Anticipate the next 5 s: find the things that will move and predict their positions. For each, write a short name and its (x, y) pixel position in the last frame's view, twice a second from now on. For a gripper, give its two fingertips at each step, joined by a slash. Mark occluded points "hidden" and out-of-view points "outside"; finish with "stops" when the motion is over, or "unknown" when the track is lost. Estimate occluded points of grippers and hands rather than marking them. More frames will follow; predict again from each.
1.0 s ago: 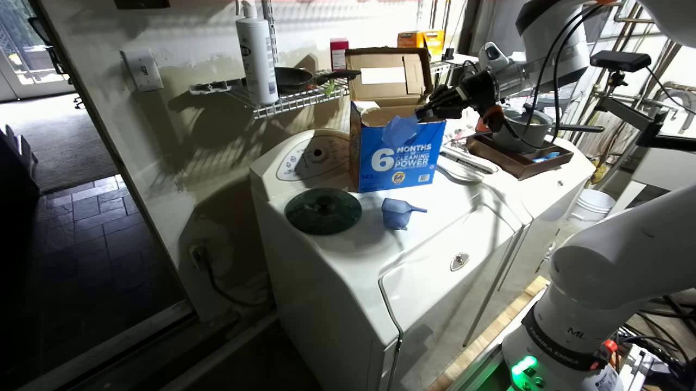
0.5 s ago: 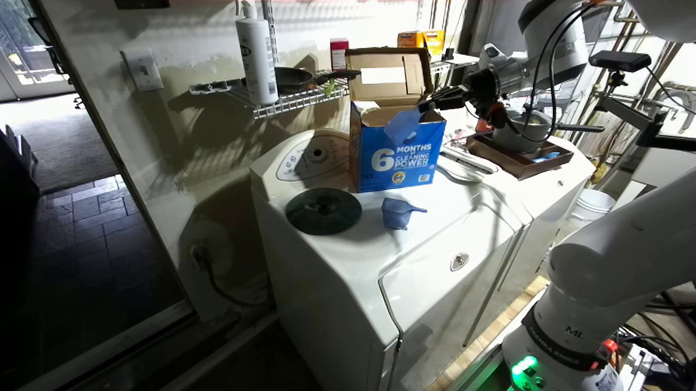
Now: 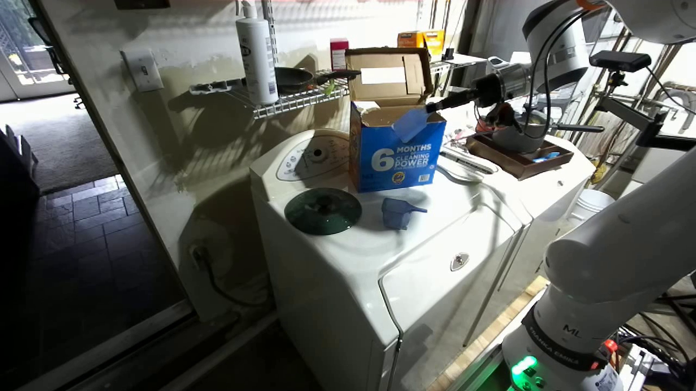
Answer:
translucent blue scoop: (411, 124) (418, 127) (424, 130) (429, 134) (433, 140) (435, 154) (437, 173) (436, 186) (433, 194) stops
gripper: (427, 113)/(427, 113) (435, 115)/(435, 114) (442, 123)/(442, 122) (445, 128)/(445, 127) (451, 133)/(451, 132) (451, 148)/(451, 146) (452, 167)/(452, 165) (451, 177)/(450, 176) (446, 186)/(446, 185) (449, 191)/(443, 182) (459, 189)/(445, 175)

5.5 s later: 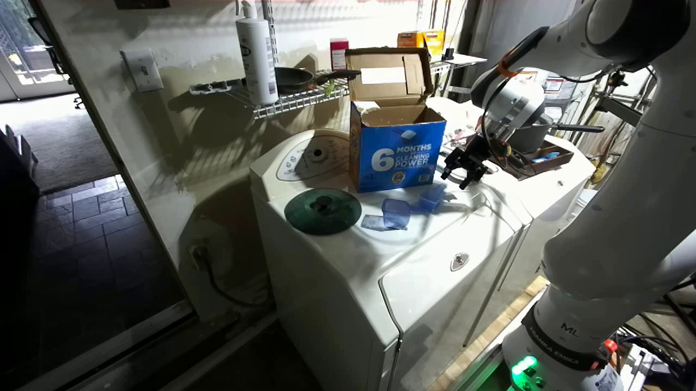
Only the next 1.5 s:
gripper: (461, 189)/(444, 180) (460, 181)/(442, 179) (455, 168)/(438, 171) (438, 156)/(422, 157)

